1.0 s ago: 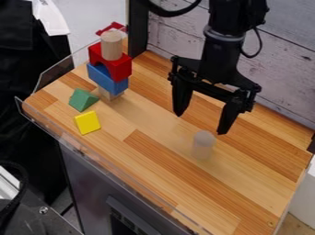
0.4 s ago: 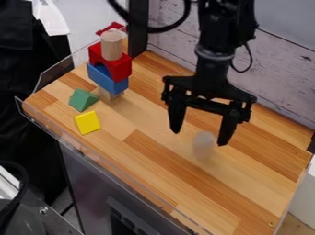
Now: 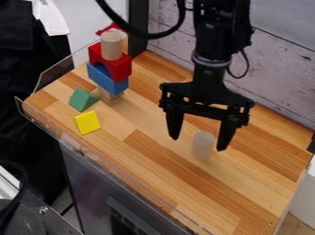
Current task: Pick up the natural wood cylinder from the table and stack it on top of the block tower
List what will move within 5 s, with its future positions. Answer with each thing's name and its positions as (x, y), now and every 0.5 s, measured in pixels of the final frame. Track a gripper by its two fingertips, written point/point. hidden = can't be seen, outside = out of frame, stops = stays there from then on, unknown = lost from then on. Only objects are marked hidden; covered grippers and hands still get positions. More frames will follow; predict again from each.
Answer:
natural wood cylinder: (203, 145) (203, 145) (203, 145) (203, 144) (202, 141) (195, 103) (168, 59) (140, 24) (122, 8) (112, 8) (107, 12)
black robot gripper: (175, 139)/(220, 150) (170, 142)/(215, 155) (174, 143)/(218, 154) (178, 146)/(219, 157) (185, 144)/(216, 152) (179, 108)/(208, 113) (150, 64)/(180, 68) (120, 29)/(150, 33) (103, 12)/(133, 15) (94, 13)/(123, 16) (89, 16)/(118, 19)

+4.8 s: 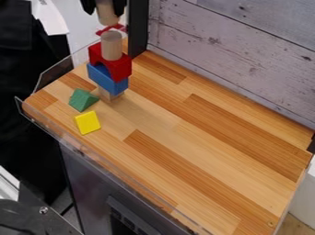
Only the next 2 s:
natural wood cylinder: (107, 10) (107, 15) (109, 22) (111, 26) (113, 28)
black robot gripper: (90, 14)/(119, 16) (90, 20)/(118, 22) (92, 26)/(121, 28) (90, 30)/(126, 32) (85, 19)/(130, 21)

